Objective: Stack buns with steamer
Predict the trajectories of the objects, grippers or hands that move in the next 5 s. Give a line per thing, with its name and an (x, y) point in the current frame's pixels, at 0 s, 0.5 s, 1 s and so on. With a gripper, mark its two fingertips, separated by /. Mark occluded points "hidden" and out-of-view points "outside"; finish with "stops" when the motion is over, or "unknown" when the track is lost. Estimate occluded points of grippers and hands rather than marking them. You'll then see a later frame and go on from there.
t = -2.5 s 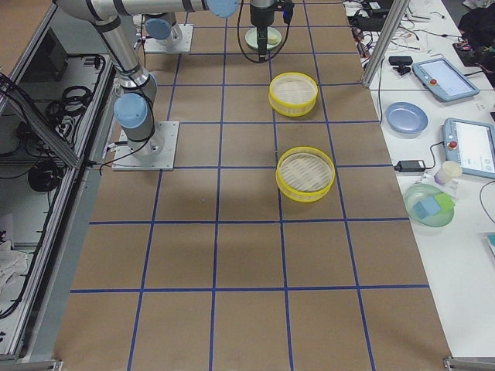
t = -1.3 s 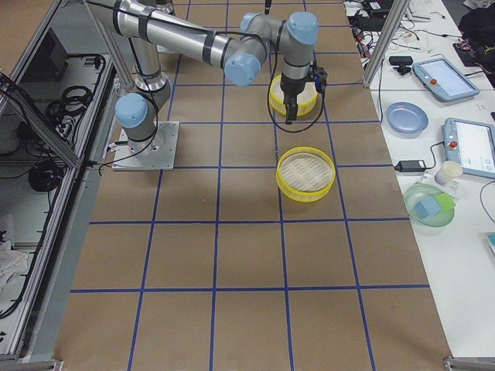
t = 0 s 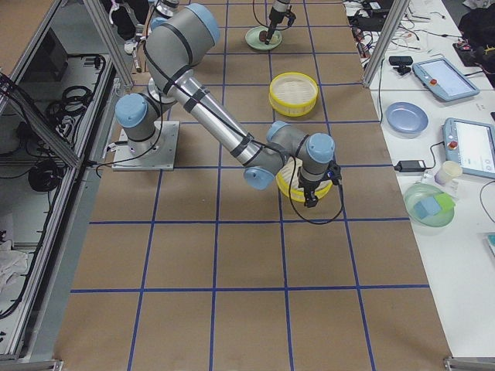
yellow steamer tray: (306, 174) (303, 175) (301, 175) (303, 169) (308, 151) (312, 135) (316, 119) (315, 106) (312, 94) (303, 87) (296, 81)
white bun: (272, 37) (278, 34) (285, 32) (292, 37) (291, 58) hidden hidden hidden hidden hidden hidden
robot's left gripper: (268, 37)/(266, 44) (271, 41)/(270, 44) (282, 35)/(282, 36) (289, 44)/(290, 45) (291, 65)/(291, 65) (289, 81)/(289, 82) (290, 76)/(292, 80) (292, 69)/(294, 74) (292, 38)/(291, 47) (283, 24)/(279, 32) (272, 28)/(267, 35)
robot's right gripper: (301, 188)/(307, 205) (303, 193)/(306, 203) (307, 196)/(307, 198) (309, 190)/(310, 192) (313, 173)/(314, 175) (317, 153)/(317, 155) (318, 137)/(318, 139) (317, 126)/(317, 127) (308, 104)/(308, 105) (294, 91)/(293, 93) (292, 95)/(292, 97)

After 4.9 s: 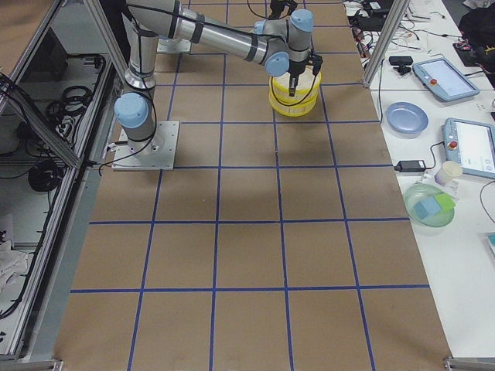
brown bun: hidden hidden hidden hidden hidden hidden hidden hidden (295, 46) (293, 63) (290, 74)
robot's left gripper: (273, 27)/(268, 34) (269, 30)/(265, 37) (266, 32)/(264, 39) (266, 34)/(264, 41) (267, 38)/(265, 43) (271, 37)/(270, 39) (284, 29)/(285, 31) (298, 36)/(300, 36) (300, 50)/(301, 50) (297, 63)/(299, 63) (296, 58)/(304, 57)
robot's right gripper: (292, 94)/(291, 96) (294, 96)/(293, 97) (293, 97)/(293, 98) (293, 97)/(292, 99) (292, 97)/(291, 100) (296, 90)/(294, 101) (289, 69)/(287, 84) (267, 43)/(265, 58) (257, 40)/(259, 55) stops

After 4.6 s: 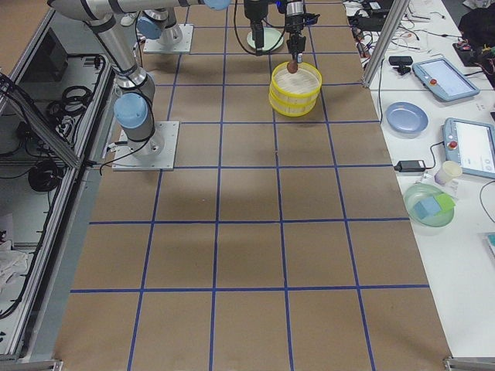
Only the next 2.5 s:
brown bun: (292, 66) (289, 77) (286, 83) stops
robot's left gripper: (296, 63)/(300, 63) (296, 54)/(304, 54) (295, 24)/(297, 29) outside/(283, 2) outside outside

